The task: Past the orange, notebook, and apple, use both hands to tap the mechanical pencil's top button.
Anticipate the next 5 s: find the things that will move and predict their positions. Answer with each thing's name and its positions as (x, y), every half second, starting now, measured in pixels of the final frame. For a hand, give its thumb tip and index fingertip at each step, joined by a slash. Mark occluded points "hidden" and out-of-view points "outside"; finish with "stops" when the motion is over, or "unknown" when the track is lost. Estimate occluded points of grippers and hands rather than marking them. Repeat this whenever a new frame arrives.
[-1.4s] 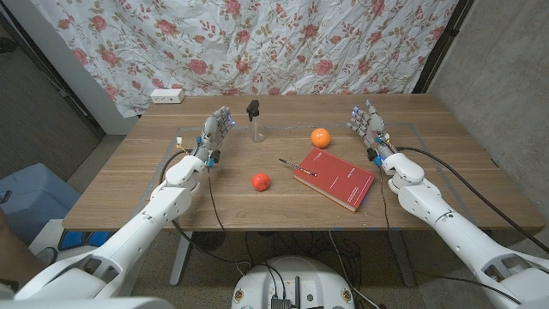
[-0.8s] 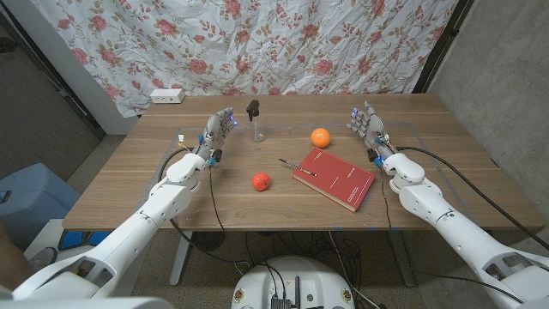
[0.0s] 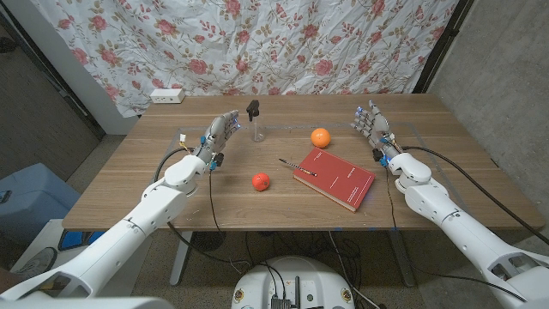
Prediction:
left robot hand: (233, 112)/(238, 112) (238, 115)/(241, 113) (242, 117)/(245, 114) (248, 119)/(250, 114) (259, 120)/(260, 114) (269, 124)/(269, 115) (274, 132)/(276, 121) (277, 138)/(281, 126) (277, 142)/(283, 131) (277, 146)/(285, 136) (277, 151)/(286, 140)
right robot hand: (371, 100)/(359, 107) (372, 102)/(360, 109) (374, 103)/(362, 110) (376, 104)/(364, 110) (377, 104)/(365, 110) (378, 104)/(366, 110) (378, 105)/(366, 111) (379, 105)/(367, 111) (383, 103)/(370, 110) stops

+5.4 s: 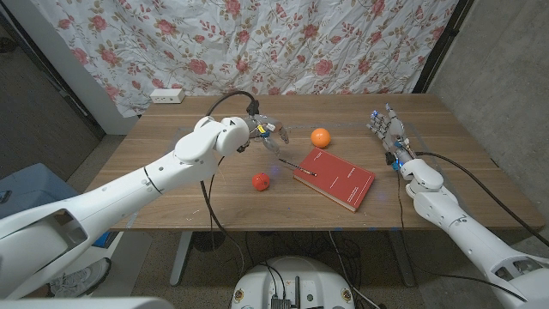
left robot hand: (279, 155)/(287, 143) (281, 160)/(291, 148) (283, 162)/(293, 151) (284, 163)/(295, 154) (286, 165)/(296, 157) (286, 165)/(295, 159) (286, 165)/(294, 160) (287, 164)/(293, 161) stops

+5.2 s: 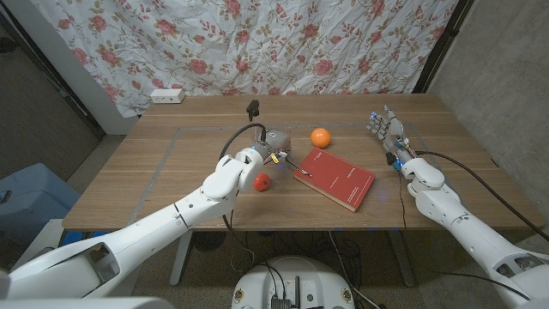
black mechanical pencil: (295, 166) (294, 160) (295, 154) (297, 148) (298, 143) (298, 138) (301, 134) (305, 130) (307, 127) stops
left robot hand: (285, 160)/(288, 158) (284, 156)/(287, 153) (284, 152)/(287, 149) (285, 149)/(288, 145) (286, 144)/(290, 140) (287, 141)/(291, 136) (290, 139)/(294, 134) (294, 137)/(297, 131) (297, 135)/(301, 129) stops
right robot hand: (385, 106)/(373, 112) (386, 103)/(374, 111) (385, 102)/(374, 109) (382, 101)/(372, 106) (378, 100)/(369, 104) (372, 101)/(365, 100) (364, 110)/(363, 94) (360, 110)/(360, 92) (358, 108)/(357, 91) (355, 107)/(352, 91) (351, 112)/(347, 95)

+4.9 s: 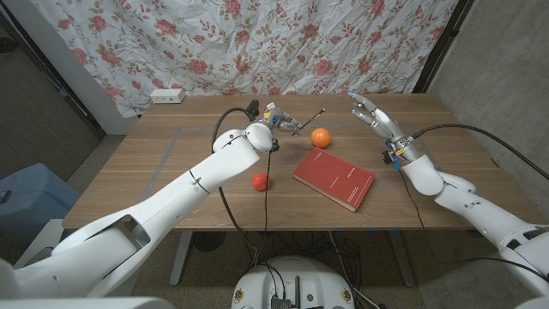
right robot hand: (352, 111)/(348, 94) (347, 118)/(342, 99) (342, 120)/(336, 102) (340, 121)/(333, 103) (337, 122)/(331, 104) (335, 123)/(328, 105) (334, 123)/(327, 106) stops

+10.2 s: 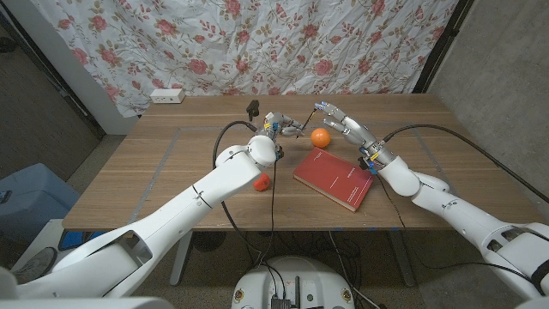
black mechanical pencil: (306, 124) (306, 124) (307, 123) (307, 124) (305, 125) (304, 126) (302, 129) (300, 132) (298, 134) (298, 138) (297, 140)
left robot hand: (303, 135)/(304, 127) (303, 135)/(304, 127) (303, 135)/(304, 127) (302, 136)/(303, 128) (300, 137)/(301, 129) (298, 138)/(299, 130) (295, 140)/(297, 132) (292, 142)/(294, 134) (289, 143)/(291, 136) stops
right robot hand: (323, 121)/(315, 106) (323, 121)/(315, 106) (325, 119)/(316, 104) (328, 115)/(318, 105) (331, 111)/(322, 101) (333, 106)/(326, 97) (338, 107)/(333, 95) (344, 108)/(341, 93) (349, 109)/(348, 93) (353, 112)/(354, 94) (357, 115)/(359, 97)

